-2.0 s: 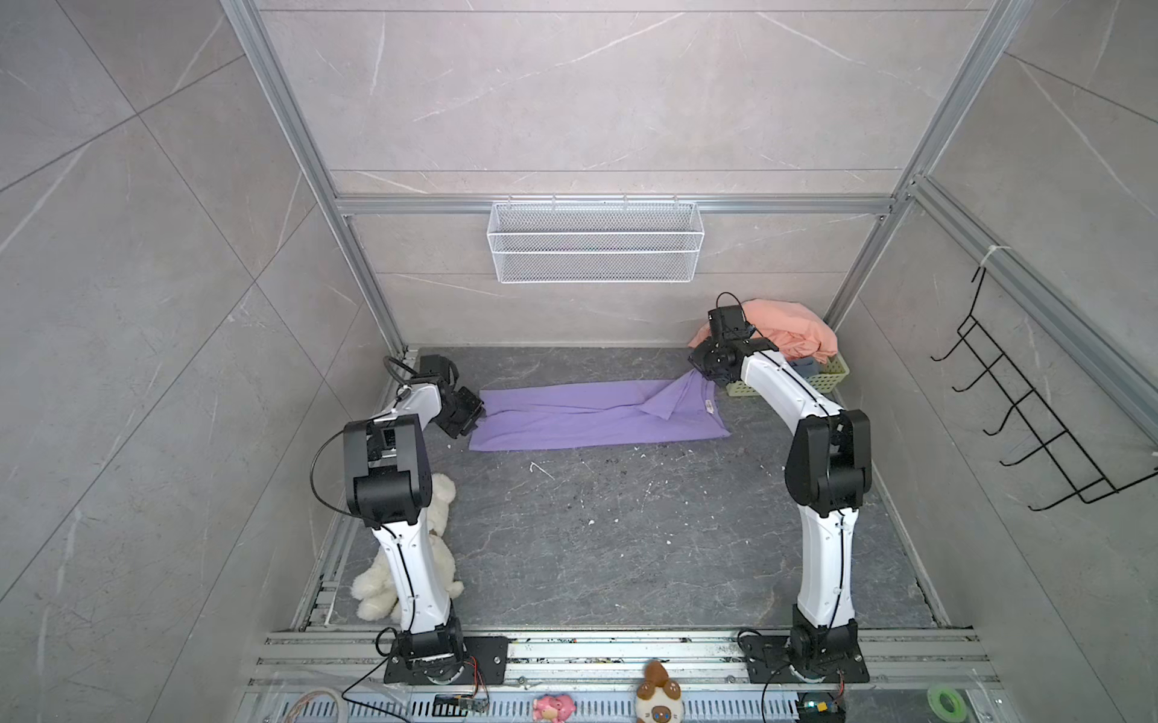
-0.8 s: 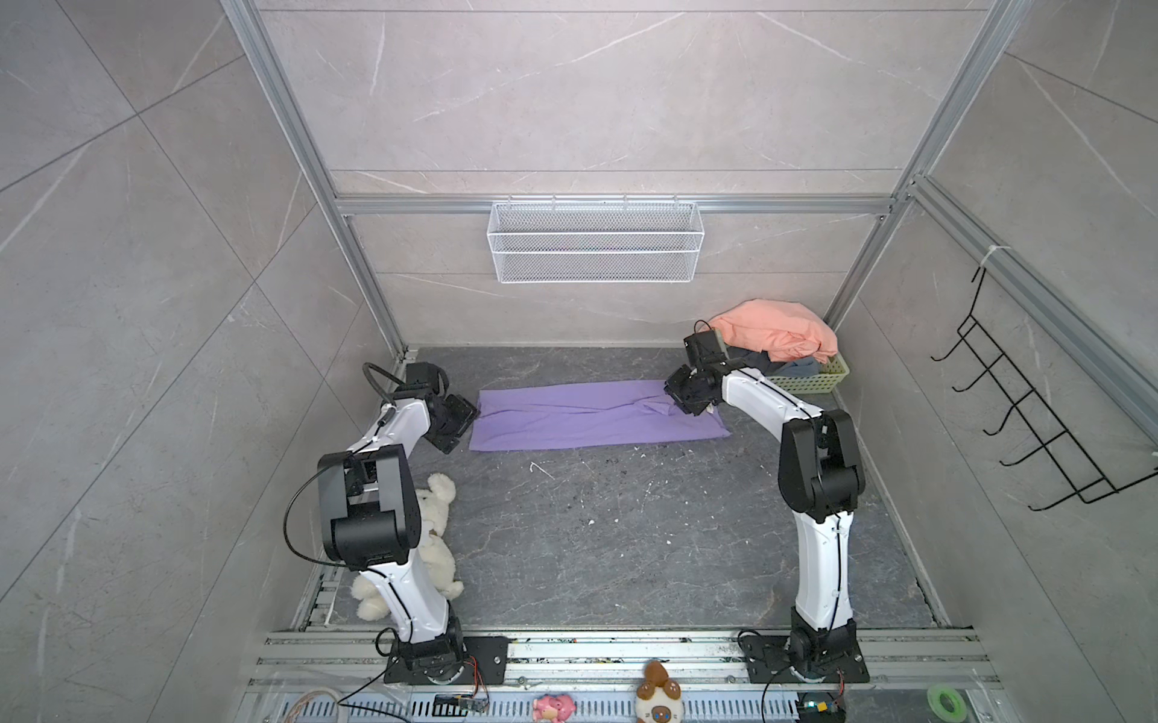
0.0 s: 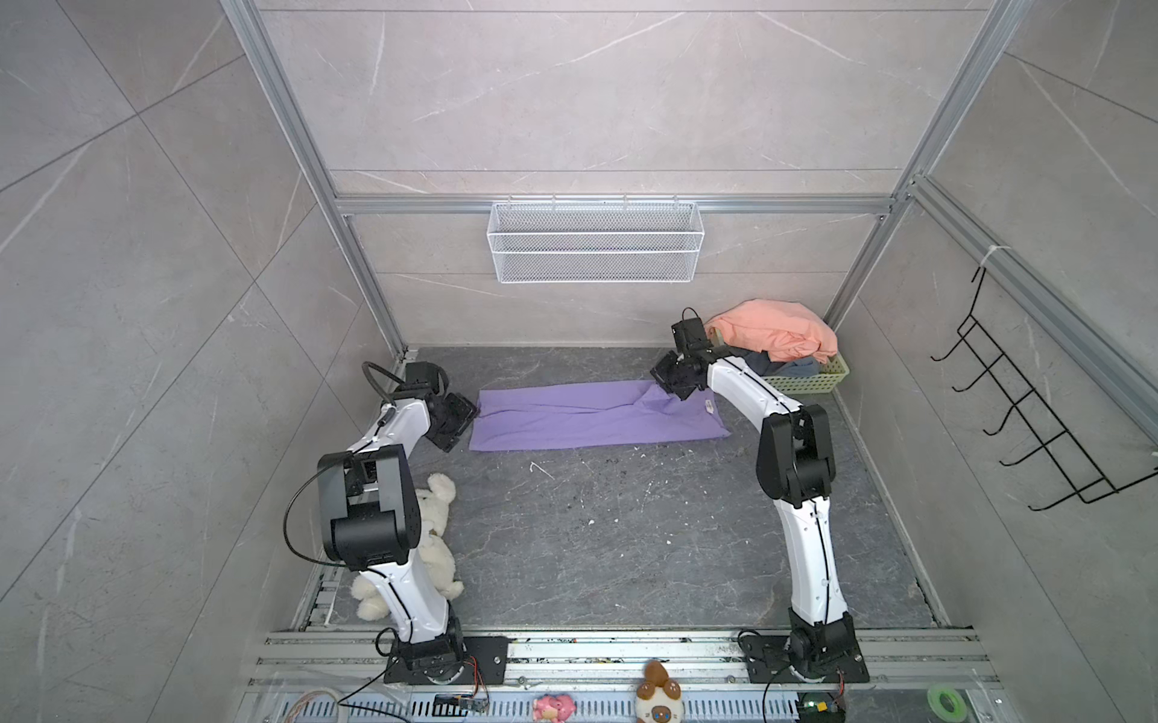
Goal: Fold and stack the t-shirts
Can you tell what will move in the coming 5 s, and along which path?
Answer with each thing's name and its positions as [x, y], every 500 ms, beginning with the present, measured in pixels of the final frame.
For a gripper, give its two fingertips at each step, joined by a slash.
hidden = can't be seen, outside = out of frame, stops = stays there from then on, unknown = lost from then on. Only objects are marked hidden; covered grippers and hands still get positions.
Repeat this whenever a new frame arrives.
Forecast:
purple t-shirt: [599, 414] [599, 414] [599, 414] [599, 414] [598, 415] [596, 417] [595, 420] [586, 434] [583, 463] [584, 472] [584, 474]
left gripper: [467, 434]/[480, 414] [469, 434]/[481, 416] [470, 433]/[482, 415] [470, 432]/[482, 414] [473, 432]/[486, 413] [483, 431]/[498, 411] [493, 431]/[510, 408] [502, 459]/[521, 433] [532, 528]/[557, 503] [537, 559]/[566, 539] [521, 532]/[552, 520]
right gripper: [651, 372]/[668, 392] [637, 363]/[651, 380] [641, 376]/[656, 393] [634, 382]/[649, 399] [623, 381]/[640, 398] [634, 385]/[651, 402] [645, 390]/[663, 406] [640, 382]/[659, 400] [610, 367]/[630, 387] [598, 362]/[618, 385] [600, 360]/[619, 379]

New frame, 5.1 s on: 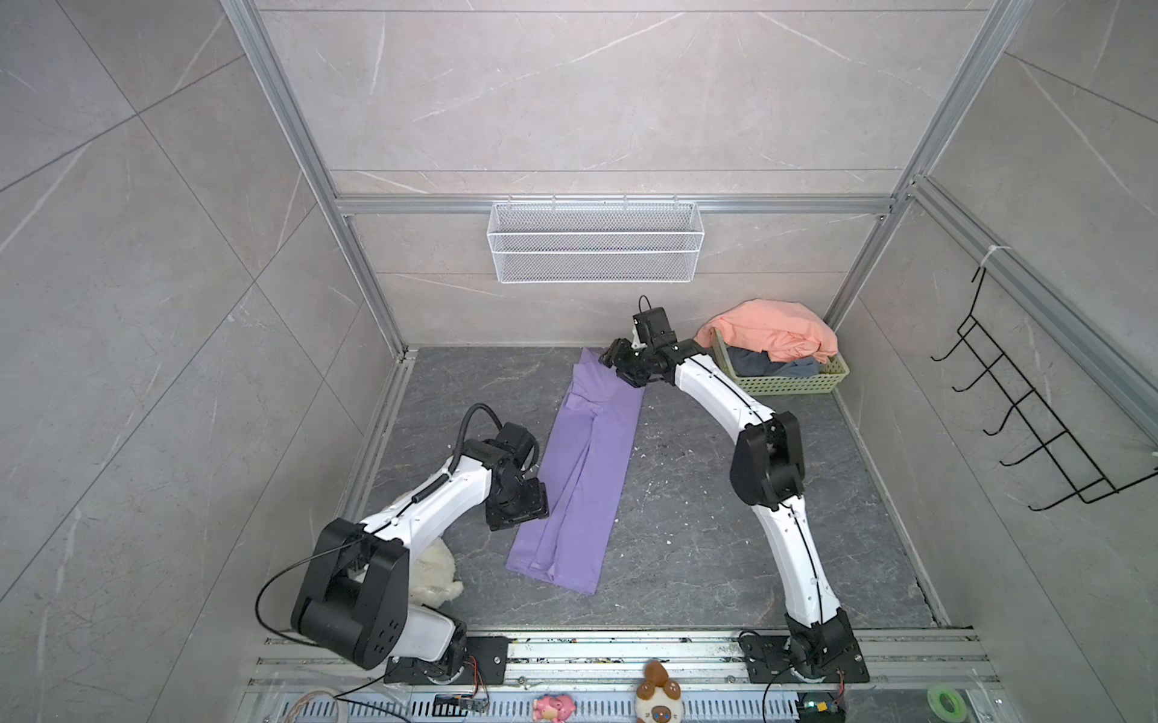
purple t-shirt: [584, 474] [584, 474] [587, 474] [621, 472] [629, 472] [623, 473] [597, 479] [597, 479] [597, 479] [597, 470] [597, 451]
left gripper: [518, 524]/[548, 513] [521, 528]/[552, 519] [542, 531]/[570, 517] [594, 547]/[621, 533] [605, 551]/[634, 535] [594, 551]/[621, 536] [557, 549]/[586, 539] [532, 582]/[563, 568] [543, 591]/[565, 580] [548, 567]/[561, 561] [555, 516]/[561, 512]
right gripper: [601, 360]/[621, 378] [628, 428]/[651, 446] [607, 403]/[629, 421] [603, 388]/[623, 406] [623, 392]/[642, 408] [650, 434]/[673, 449] [659, 510]/[684, 524] [648, 542]/[671, 555] [622, 578]/[644, 593] [623, 565]/[639, 576] [629, 518]/[636, 525]

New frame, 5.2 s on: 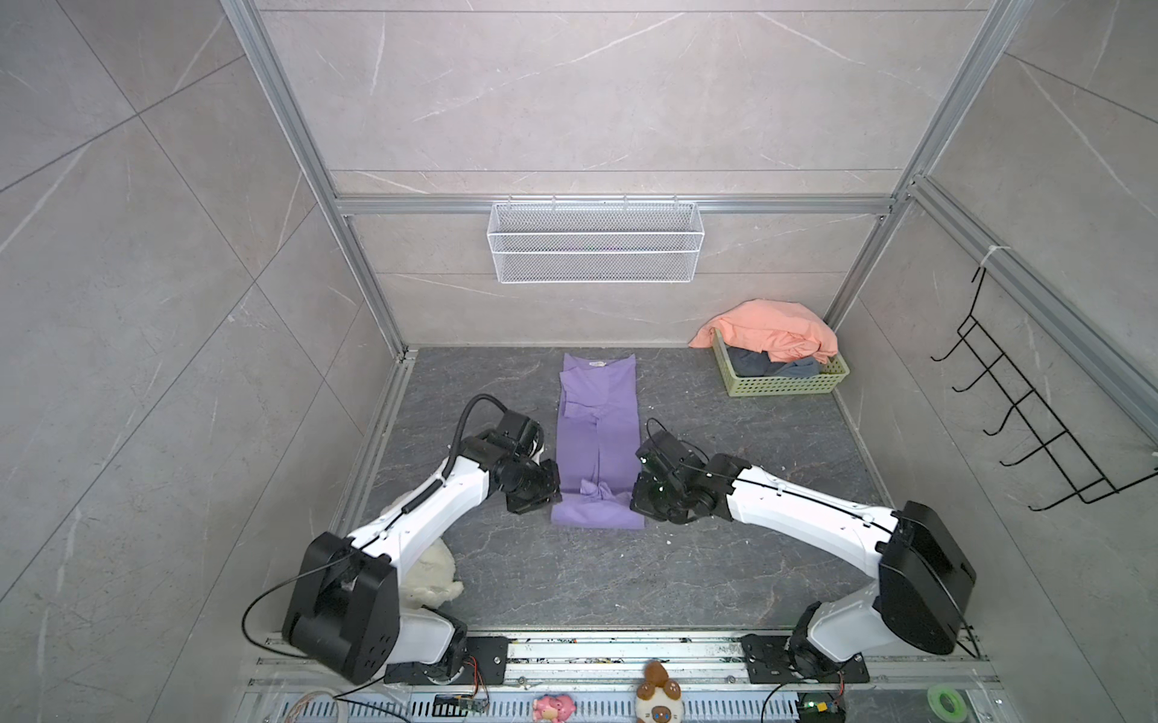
left gripper: [557, 499]/[561, 495] [561, 450]/[564, 446] [565, 423]/[568, 419] [547, 451]/[560, 436] [536, 487]/[556, 463] [549, 502]/[564, 483] [557, 493]/[565, 483] [556, 493]/[560, 489] [553, 511]/[556, 508] [555, 505]/[558, 501] [557, 501]/[561, 497]
right gripper: [631, 502]/[635, 508] [618, 450]/[622, 456] [621, 419]/[624, 425] [635, 440]/[645, 457] [639, 471]/[656, 492] [627, 477]/[644, 495] [626, 478]/[637, 490] [629, 492]/[633, 496] [625, 498]/[629, 502] [626, 486]/[630, 490] [631, 498]/[634, 501]

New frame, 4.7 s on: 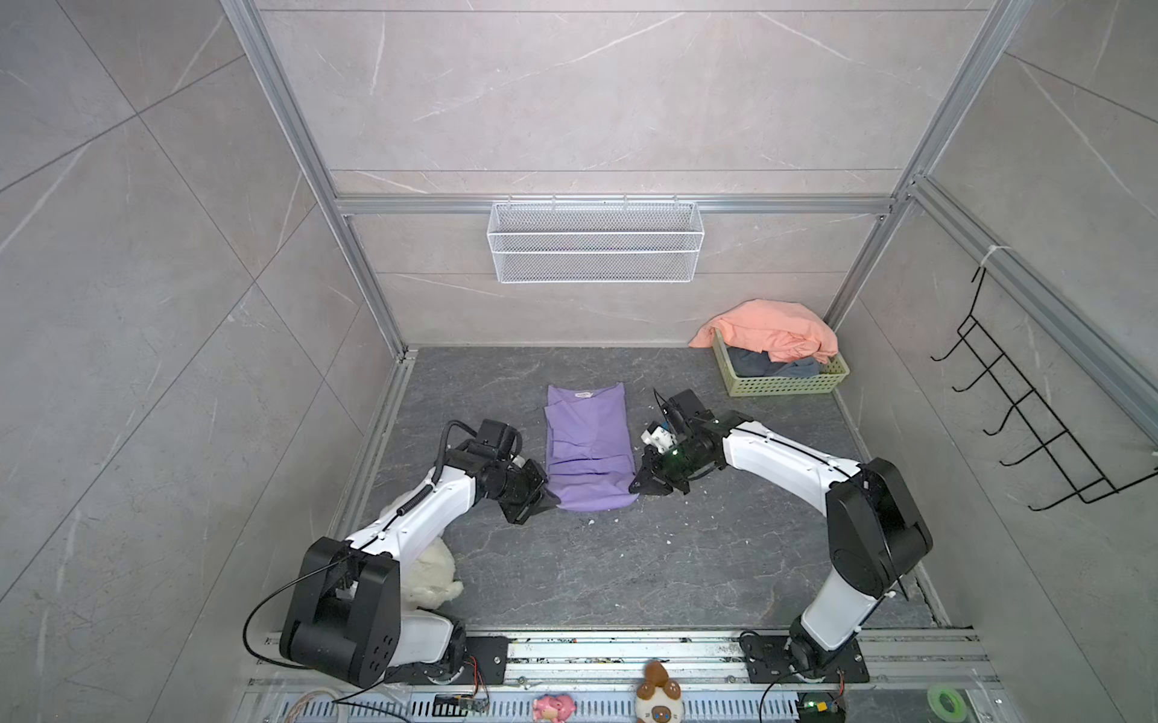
purple t-shirt: [590, 448] [597, 457] [599, 437] [595, 428] [593, 416] [593, 440] [593, 460] [591, 435] [584, 428] [575, 419] [575, 419]
left gripper: [555, 502]/[559, 499] [559, 499]/[563, 495] [565, 454]/[568, 450] [573, 414]/[576, 411] [566, 408]/[569, 405] [560, 436]/[564, 432] [557, 454]/[560, 450] [553, 425]/[557, 421] [549, 415]/[554, 409] [541, 401]/[551, 391] [561, 382]/[575, 368]
right gripper: [630, 488]/[633, 492] [631, 506]/[635, 510] [626, 468]/[630, 472] [623, 422]/[627, 426] [622, 405]/[626, 409] [624, 427]/[628, 431] [622, 441]/[626, 445] [606, 403]/[612, 409] [599, 397]/[614, 412] [602, 412]/[619, 423] [582, 420]/[600, 432]

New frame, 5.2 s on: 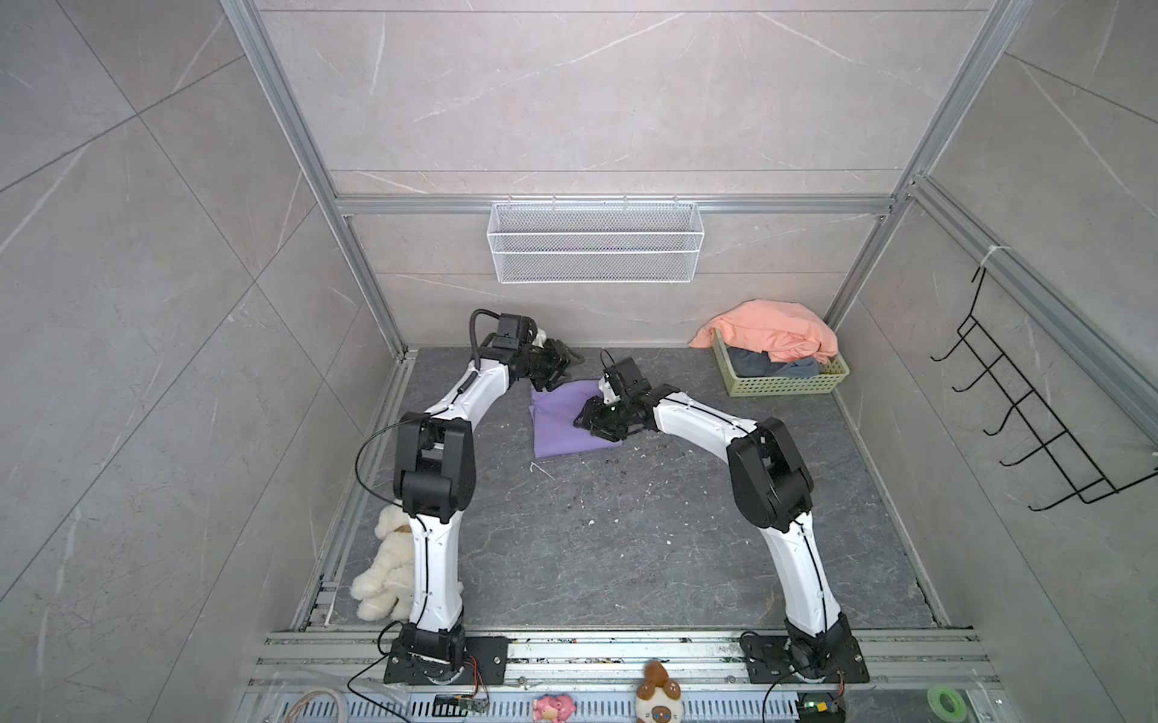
purple t-shirt: [575, 419] [575, 418] [569, 411] [568, 410] [568, 410] [552, 409] [517, 409] [467, 426] [443, 436] stops
left gripper: [568, 376]/[583, 360] [570, 396]/[581, 380] [553, 396]/[564, 376] [560, 397]/[582, 386] [567, 413]/[593, 413] [536, 418]/[559, 409] [493, 425]/[517, 402] [440, 451]/[462, 442] [420, 461]/[440, 445] [420, 429]/[434, 402] [431, 445]/[456, 429]
right gripper: [575, 423]/[593, 436] [579, 435]/[599, 446] [579, 429]/[599, 438] [632, 419]/[651, 429] [666, 426]/[686, 435] [674, 430]/[693, 441] [676, 433]/[696, 444] [683, 438]/[701, 449] [686, 442]/[704, 453] [685, 450]/[703, 462] [693, 435]/[716, 453]

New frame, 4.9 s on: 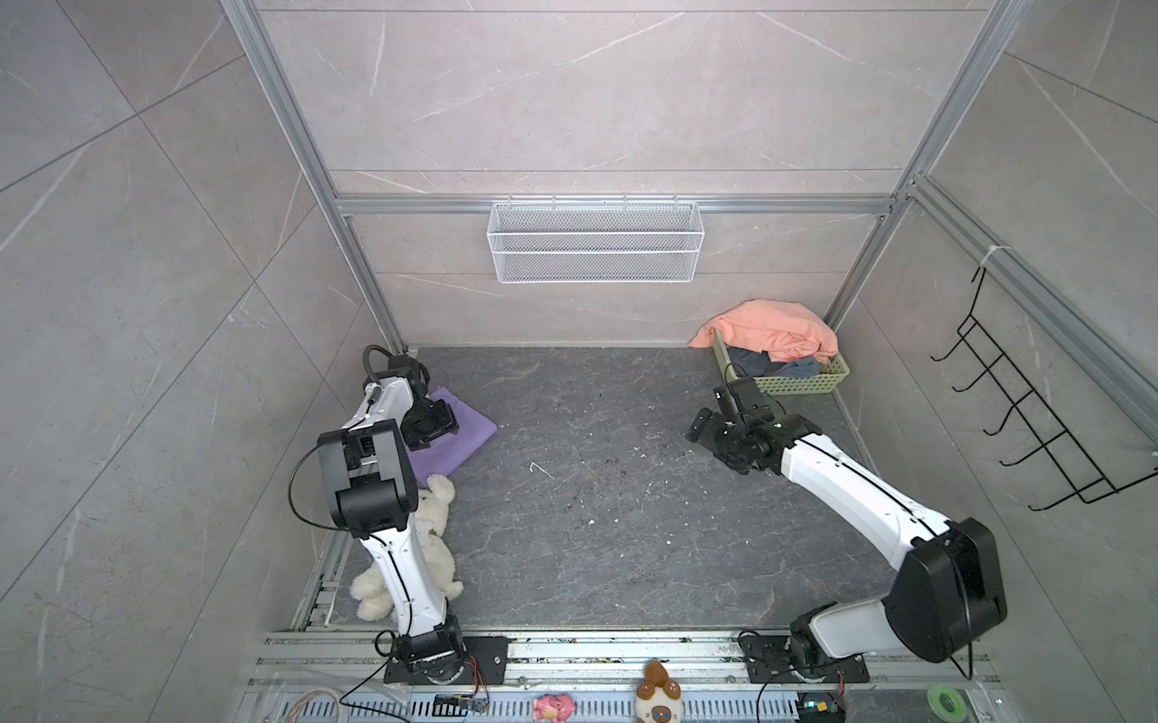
left gripper: [431, 445]/[456, 428] [434, 448]/[460, 432] [432, 441]/[447, 414] [433, 440]/[438, 407] [436, 451]/[433, 415] [436, 446]/[434, 410] [447, 436]/[434, 408] [456, 455]/[442, 430] [468, 478]/[457, 453] [481, 481]/[473, 455] [487, 483]/[480, 455]
right gripper: [689, 436]/[713, 454] [713, 430]/[733, 446] [730, 446]/[751, 462] [740, 455]/[760, 471] [739, 459]/[761, 475] [735, 453]/[756, 469] [726, 429]/[746, 444] [729, 418]/[749, 434] [740, 435]/[760, 446] [744, 452]/[761, 465] [742, 463]/[760, 474]

